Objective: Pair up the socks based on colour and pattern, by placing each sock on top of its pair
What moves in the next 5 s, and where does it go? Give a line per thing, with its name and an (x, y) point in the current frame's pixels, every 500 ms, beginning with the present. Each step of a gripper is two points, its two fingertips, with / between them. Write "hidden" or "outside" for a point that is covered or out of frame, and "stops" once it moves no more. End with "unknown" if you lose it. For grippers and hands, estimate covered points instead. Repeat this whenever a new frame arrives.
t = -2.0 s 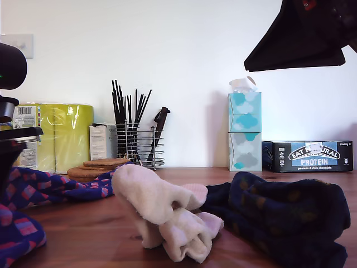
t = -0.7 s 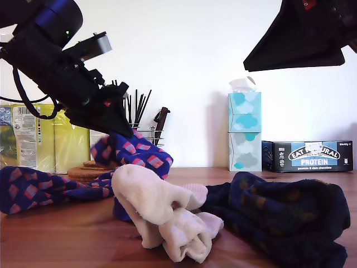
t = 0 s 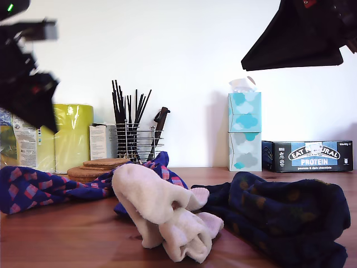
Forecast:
blue sock with pink squares: (152, 187) (152, 187) (152, 187) (139, 186) (136, 187) (136, 187) (136, 187) (134, 193) (137, 185) (138, 150) (138, 134)
blue sock with pink squares: (55, 188) (55, 188) (51, 195) (36, 215) (35, 219) stops
left gripper: (44, 130)/(57, 133) (20, 163)/(41, 162) (20, 197)/(26, 195) (0, 214)/(1, 212) (0, 213)/(6, 210) (18, 178)/(45, 168) (108, 162)/(128, 156) (141, 188)/(157, 183) (150, 172)/(157, 168) (155, 115)/(159, 113) (152, 81)/(155, 79)
right gripper: (244, 70)/(242, 62) (244, 70)/(241, 62) (244, 70)/(241, 62) (244, 70)/(241, 62) (243, 66)/(240, 58) (243, 65)/(240, 57) (243, 65)/(240, 57) (243, 65)/(240, 57) (239, 59)/(237, 51) (213, 73)/(210, 67) (174, 94)/(179, 74)

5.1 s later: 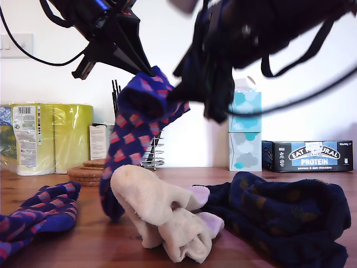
blue sock with pink squares: (138, 132) (121, 99) (122, 97) (133, 109) (138, 121) (134, 108) (141, 107) (149, 106) (147, 104) (142, 101) (130, 115)
left gripper: (151, 77)/(154, 75) (130, 43)/(133, 41) (134, 39)/(137, 37) (130, 37)/(136, 27) (123, 36)/(132, 13) outside outside (134, 42)/(148, 8) (141, 29)/(150, 7) (149, 11)/(152, 4) (129, 14)/(131, 10)
right gripper: (167, 98)/(173, 74) (155, 95)/(157, 68) (147, 70)/(152, 52) (148, 61)/(150, 55) (147, 58)/(147, 52) (142, 35)/(140, 29) (148, 25)/(147, 18) (154, 14)/(153, 8) (158, 17)/(157, 10) (163, 23)/(161, 15) (183, 47)/(173, 30)

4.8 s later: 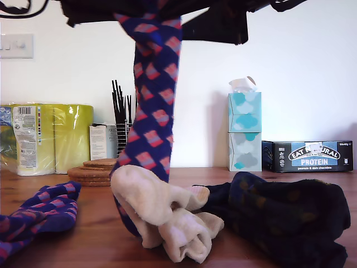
blue sock with pink squares: (151, 109) (99, 124) (60, 126) (28, 92) (11, 69) (21, 87) (32, 151) (37, 186) (34, 196) (36, 196) (38, 195)
left gripper: (143, 16)/(145, 12) (107, 12)/(110, 8) (57, 9)/(61, 7) outside outside outside (41, 101)/(46, 100) (55, 155)/(62, 154) (49, 153)/(63, 148) (44, 93)/(53, 88) (39, 32)/(43, 28)
right gripper: (173, 37)/(160, 16) (199, 61)/(193, 52) (245, 45)/(241, 39) (268, 37)/(264, 29) (281, 32)/(277, 24) (281, 31)/(276, 23) (280, 29)/(276, 21) (280, 29)/(275, 21) (281, 28)/(276, 19) (296, 26)/(292, 19) (311, 24)/(307, 18)

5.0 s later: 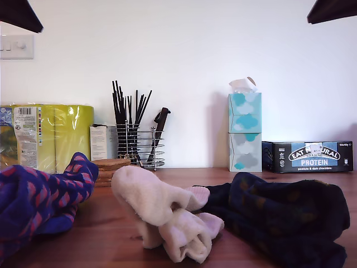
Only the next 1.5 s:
left gripper: (39, 32)/(43, 28) (4, 24)/(8, 18) outside outside
right gripper: (311, 24)/(307, 18) (354, 39)/(353, 33) outside outside

